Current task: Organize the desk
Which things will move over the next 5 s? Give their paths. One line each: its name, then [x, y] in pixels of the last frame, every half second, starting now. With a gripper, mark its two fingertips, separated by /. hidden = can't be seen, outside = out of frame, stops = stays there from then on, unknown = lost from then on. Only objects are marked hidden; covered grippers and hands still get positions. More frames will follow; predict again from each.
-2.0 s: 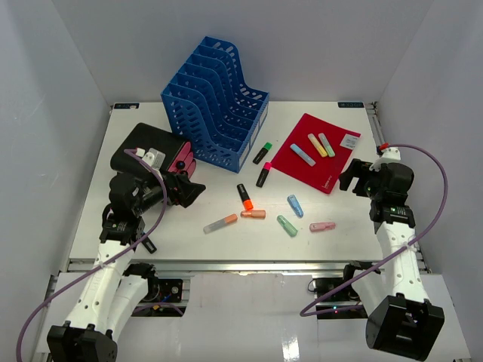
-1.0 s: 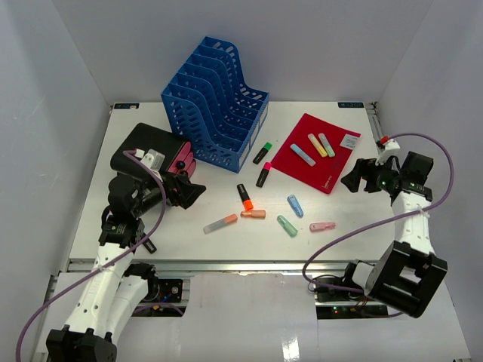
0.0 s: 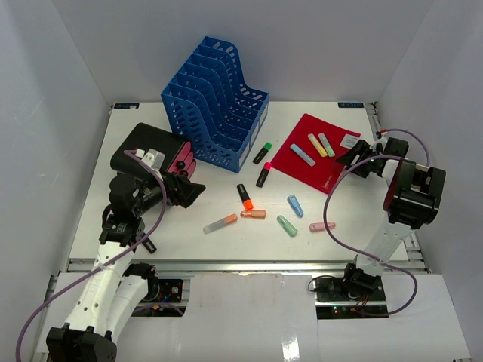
red folder: [315, 153] [314, 152] [315, 152] [322, 154] [327, 158] [324, 164] [322, 164] [321, 164] stops
pastel blue highlighter: [303, 155] [302, 154] [302, 156] [299, 166] [276, 183] stops
pastel yellow highlighter: [318, 146] [316, 145] [315, 145] [303, 151] [276, 161] stops
pastel green highlighter: [327, 145] [325, 144] [324, 144] [312, 147] [284, 156] [283, 156] [283, 156] [283, 156] [283, 156] [282, 155] [280, 153]
short translucent blue correction tape: [295, 206] [295, 206] [295, 206] [296, 208] [298, 215] [296, 218] [295, 219] hidden hidden hidden hidden
robot's left gripper: [188, 177]/[205, 186] [188, 178]/[205, 186] [190, 178]/[206, 186] [197, 179]/[210, 187] [224, 182]/[234, 188] [270, 186]/[283, 187] [304, 208]/[319, 202] [317, 223]/[327, 211] [323, 213]/[327, 199] [321, 204]/[322, 193] [319, 199]/[319, 196]
robot's right gripper: [337, 160]/[347, 168] [341, 161]/[343, 163] [342, 162]/[343, 163] [354, 148]/[354, 149] [358, 145]/[359, 145] [356, 151]/[356, 151] [353, 152]/[353, 152] [351, 152]/[352, 153] [351, 150]/[351, 150] [349, 153]/[350, 153] [349, 159]/[349, 159]

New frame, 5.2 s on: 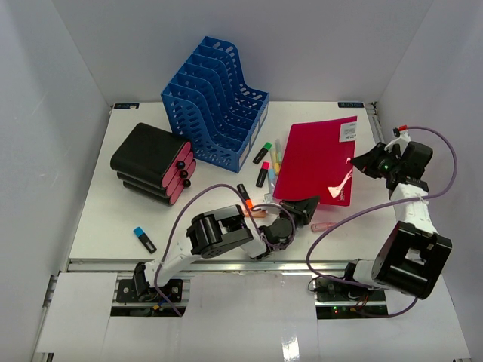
red folder: [318, 161] [322, 164] [325, 166] [325, 166] [329, 166] [332, 164] [333, 158] [335, 143] [330, 107] [278, 70] [241, 48]
robot's left gripper: [319, 195]/[319, 195] [323, 200]/[323, 200] [328, 200]/[328, 200] [328, 200]/[328, 200] [330, 197]/[330, 197] [334, 192]/[334, 192] [333, 193]/[333, 193] [335, 215]/[339, 207] [315, 210]/[319, 207] [251, 197]/[267, 198] [206, 192]/[230, 190]
robot's right gripper: [351, 161]/[351, 161] [353, 164]/[355, 165] [352, 165]/[357, 168] [351, 167]/[357, 170] [353, 168]/[360, 171] [351, 169]/[357, 173] [347, 167]/[349, 168] [348, 150]/[350, 151] [352, 121]/[354, 121] [301, 82]/[303, 79] [270, 69]/[272, 66]

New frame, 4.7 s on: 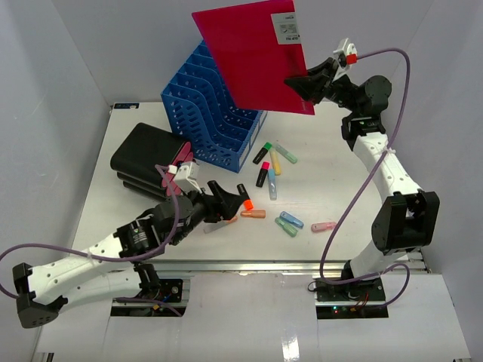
red folder: [257, 57] [232, 44] [219, 46] [208, 59] [207, 79] [210, 88] [211, 95] [212, 97] [213, 94] [212, 94] [210, 81]
robot's left gripper: [225, 197]/[243, 197] [194, 198]/[220, 195] [181, 202]/[205, 196] [189, 197]/[213, 192] [191, 194]/[215, 191] [192, 193]/[216, 191] [196, 195]/[219, 193] [199, 195]/[222, 194] [203, 196]/[226, 196] [207, 196]/[229, 197] [208, 196]/[231, 197]
robot's right gripper: [285, 78]/[286, 75] [260, 60]/[261, 57] [248, 65]/[249, 63] [234, 79]/[236, 76] [230, 95]/[231, 93] [230, 100]/[231, 98] [231, 117]/[234, 110] [229, 100]/[235, 84] [220, 78]/[225, 68] [221, 82]/[222, 81] [226, 67]/[226, 66]

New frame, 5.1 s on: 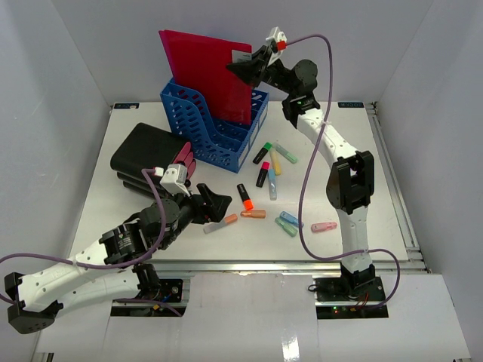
red folder: [210, 77] [211, 90] [211, 88] [212, 104] stops
pink drawer with black knob: [161, 156] [161, 156] [161, 156] [161, 156] [161, 156] [161, 156] [161, 156] [161, 156] [161, 156] [174, 160] [187, 166]
robot's left gripper: [208, 196]/[231, 197] [208, 196]/[231, 197] [210, 196]/[232, 197] [211, 196]/[234, 197] [211, 205]/[230, 196] [186, 190]/[198, 180] [181, 170]/[193, 161] [179, 168]/[191, 160] [177, 170]/[185, 165] [186, 172]/[193, 168] [206, 180]/[213, 176]
robot's right gripper: [226, 64]/[227, 63] [227, 79]/[228, 78] [227, 77]/[227, 77] [226, 103]/[231, 94] [270, 80]/[286, 61] [295, 179]/[303, 161] [297, 198]/[304, 180] [302, 195]/[309, 177] stops

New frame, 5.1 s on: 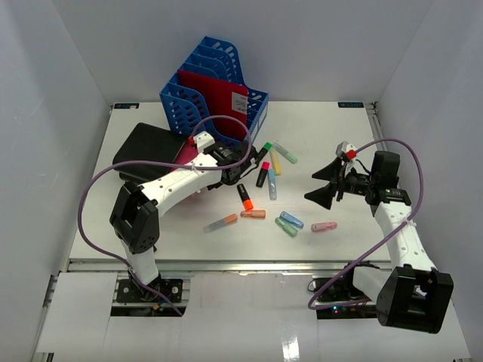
black highlighter with orange cap: [244, 197] [244, 197] [244, 197] [244, 197] [244, 197] [245, 197] [247, 196] hidden hidden [211, 176] [211, 176]
robot's left gripper: [207, 181]/[214, 176] [210, 182]/[227, 171] [220, 191]/[241, 184] [242, 203]/[262, 204] [242, 194]/[260, 193] [237, 198]/[250, 197] [241, 198]/[248, 197] [230, 183]/[238, 183] [186, 166]/[193, 166] [185, 167]/[202, 167] [185, 164]/[207, 162]
robot's right gripper: [304, 194]/[312, 175] [304, 194]/[312, 175] [304, 194]/[312, 175] [305, 195]/[313, 176] [305, 194]/[313, 176] [306, 194]/[314, 176] [306, 194]/[315, 176] [307, 194]/[315, 175] [308, 193]/[316, 175] [297, 198]/[306, 181] [253, 185]/[271, 175]

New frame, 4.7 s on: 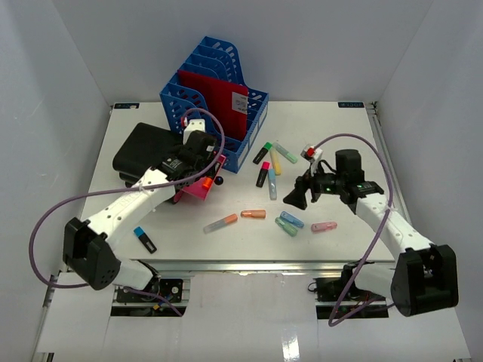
black highlighter with pink cap: [263, 175] hidden [263, 175] [263, 175] [256, 176] [199, 155] [195, 156] [203, 169] hidden hidden hidden
robot's left gripper: [188, 166]/[207, 166] [179, 173]/[200, 171] [178, 185]/[197, 181] [178, 188]/[195, 184] [179, 192]/[195, 188] [179, 192]/[194, 188] [176, 194]/[191, 190] [184, 194]/[199, 191] [252, 183]/[267, 187] [282, 155]/[297, 164] [256, 147]/[269, 155]
robot's right gripper: [283, 199]/[294, 185] [250, 184]/[266, 178] [252, 181]/[267, 179] [259, 175]/[267, 174] [257, 182]/[263, 179] [200, 159]/[202, 153] [192, 160]/[197, 157] [193, 172]/[202, 159] [292, 162]/[299, 148] [333, 168]/[341, 159] [333, 170]/[340, 160]

